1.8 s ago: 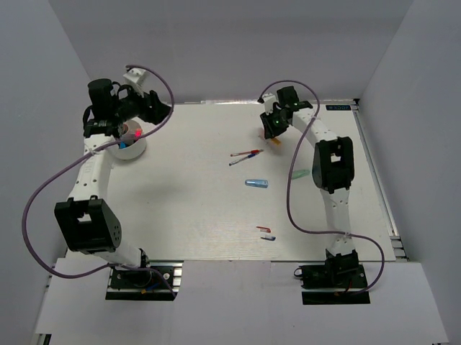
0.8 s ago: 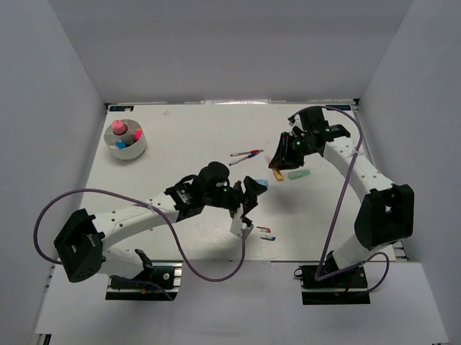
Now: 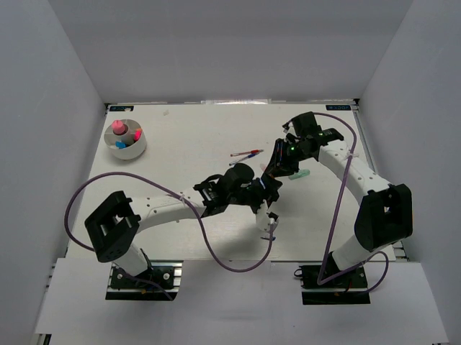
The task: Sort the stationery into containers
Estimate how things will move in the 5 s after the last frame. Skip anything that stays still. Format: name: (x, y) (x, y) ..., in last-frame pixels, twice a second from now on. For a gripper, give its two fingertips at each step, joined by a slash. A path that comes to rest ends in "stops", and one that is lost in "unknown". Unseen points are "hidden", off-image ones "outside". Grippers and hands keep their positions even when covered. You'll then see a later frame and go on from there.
orange highlighter: (268, 175) (265, 176) hidden (181, 110) (145, 105) (131, 107) (130, 112) (130, 119) (135, 131) (136, 133) hidden
robot's left gripper: (282, 184)/(275, 196) (279, 184)/(276, 188) (275, 183)/(273, 188) (220, 96)/(224, 98) (135, 85)/(139, 85) (127, 93)/(131, 93) (125, 95)/(130, 95) (129, 106)/(133, 106) (123, 102)/(140, 104) (136, 85)/(152, 93) (148, 120)/(162, 126)
robot's right gripper: (265, 174)/(270, 176) (263, 175)/(268, 177) (263, 153)/(281, 158) (302, 128)/(319, 134) (299, 139)/(313, 144) (296, 141)/(310, 146) (296, 141)/(309, 146) (296, 143)/(309, 147) (300, 147)/(312, 148) (315, 158)/(322, 155) (276, 174)/(282, 167)

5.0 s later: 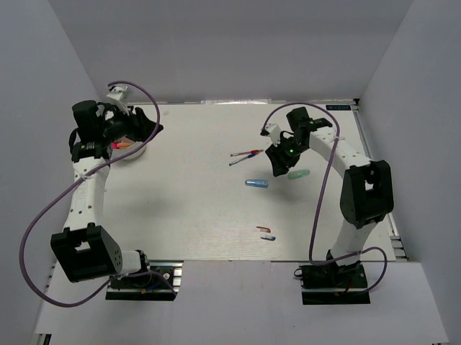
translucent blue correction tape: (256, 183) (256, 183) (256, 183) (249, 176) (232, 150) (217, 152) (213, 151) (214, 148) (212, 151) (210, 153) (208, 152)
robot's left gripper: (148, 120)/(162, 126) (151, 131)/(164, 135) (151, 130)/(165, 134) (152, 132)/(165, 135) (183, 157)/(190, 155) (196, 150)/(202, 147) (200, 147)/(205, 144) (198, 146)/(203, 141) (200, 140)/(205, 137) (200, 146)/(205, 143) (204, 145)/(205, 144)
robot's right gripper: (275, 175)/(281, 167) (266, 183)/(272, 174) (261, 188)/(266, 178) (259, 188)/(261, 183) (235, 152)/(238, 147) (221, 160)/(224, 156) (216, 159)/(219, 154) (219, 156)/(223, 152) (217, 159)/(220, 155) (214, 160)/(217, 156) (212, 160)/(216, 156)

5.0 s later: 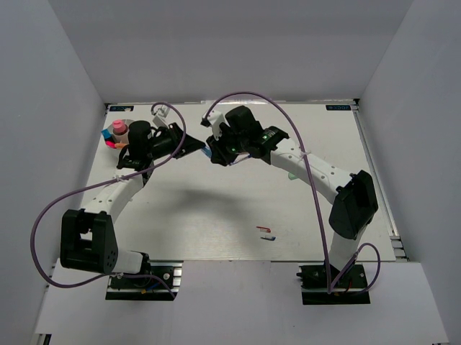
translucent blue correction tape: (208, 152) (185, 123) (145, 112) (130, 112) (132, 118) (136, 129) (134, 128) (134, 130) hidden (134, 130) (134, 130)
translucent green correction tape: (299, 174) (299, 174) (299, 174) (299, 174) (299, 174) (299, 174) (299, 174) hidden hidden (279, 173) (261, 178)
robot's left gripper: (204, 145)/(205, 144) (181, 117)/(183, 116) (125, 95)/(128, 95) (124, 104)/(127, 103) (124, 109)/(129, 108) (123, 106)/(134, 105) (145, 86)/(157, 90) (163, 103)/(172, 108) (164, 104)/(173, 109) (203, 161)/(206, 175) (246, 196)/(242, 206)
robot's right gripper: (212, 160)/(216, 156) (220, 159)/(233, 146) (247, 156)/(261, 147) (256, 154)/(271, 147) (264, 154)/(279, 146) (280, 154)/(291, 148) (297, 172)/(307, 165) (298, 180)/(304, 170) (297, 172)/(298, 168) (273, 170)/(276, 168) (259, 177)/(264, 178)

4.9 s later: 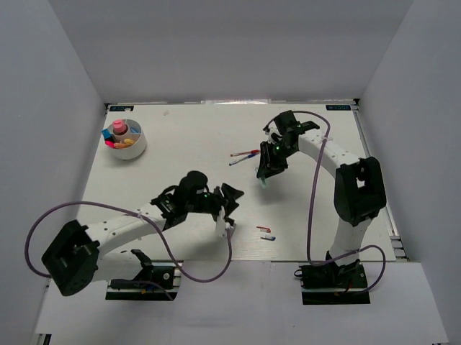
translucent blue correction tape: (134, 130) (134, 130) (134, 130) (134, 130) (134, 130) (134, 130) (134, 130) (134, 130) (134, 131) (135, 136) (134, 142)
translucent green correction tape: (261, 178) (262, 187) (261, 192) (259, 193) (259, 193) hidden hidden (133, 117) (134, 123) (132, 134) (131, 140)
robot's left gripper: (244, 193)/(240, 203) (264, 195)/(259, 203) (267, 195)/(262, 202) (265, 196)/(264, 198) (266, 189)/(265, 191) (197, 107)/(199, 108) (139, 96)/(141, 97) (134, 106)/(136, 106) (133, 114)/(135, 114) (139, 127)/(141, 128) (135, 129)/(137, 129)
robot's right gripper: (259, 176)/(264, 177) (262, 189)/(268, 190) (259, 189)/(264, 191) (257, 189)/(262, 190) (257, 178)/(274, 184) (271, 162)/(286, 169) (270, 164)/(284, 171) stops

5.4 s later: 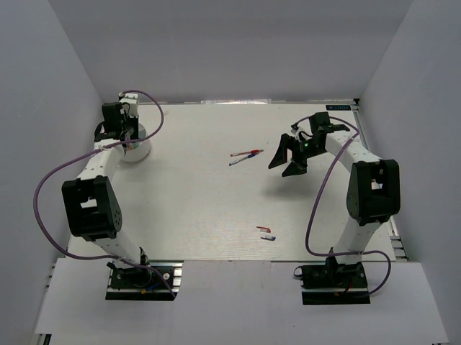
orange highlighter: (130, 147) hidden hidden hidden hidden (113, 142) stops
robot's left gripper: (133, 133)/(136, 133) (124, 138)/(127, 138) (118, 141)/(125, 140) (122, 127)/(131, 127) (204, 134)/(209, 140) (207, 149)/(215, 156) (203, 145)/(213, 152) stops
robot's right gripper: (270, 167)/(282, 174) (269, 167)/(282, 175) (269, 167)/(282, 175) (272, 167)/(284, 171) (288, 182)/(297, 178) (284, 218)/(285, 214) (266, 238)/(267, 233) (267, 238)/(269, 234) (267, 233)/(269, 228) stops

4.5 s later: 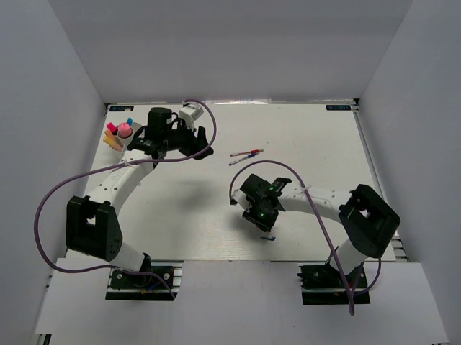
small red stapler: hidden hidden hidden (239, 181) (234, 185) (230, 185) (231, 183) (232, 182) (233, 182) stops
robot's left gripper: (202, 144)/(213, 151) (201, 145)/(212, 150) (198, 149)/(209, 152) (203, 162)/(206, 161) (215, 167)/(217, 166) (223, 170)/(225, 171) (226, 178)/(227, 179) stops
robot's right gripper: (264, 230)/(266, 225) (264, 232)/(266, 227) (266, 228)/(266, 228) (250, 194)/(250, 193) (233, 187)/(233, 187) (231, 187)/(231, 187) (230, 184)/(230, 184) (230, 184)/(231, 184) (238, 186)/(241, 176) (236, 186)/(238, 177) (234, 183)/(234, 180)

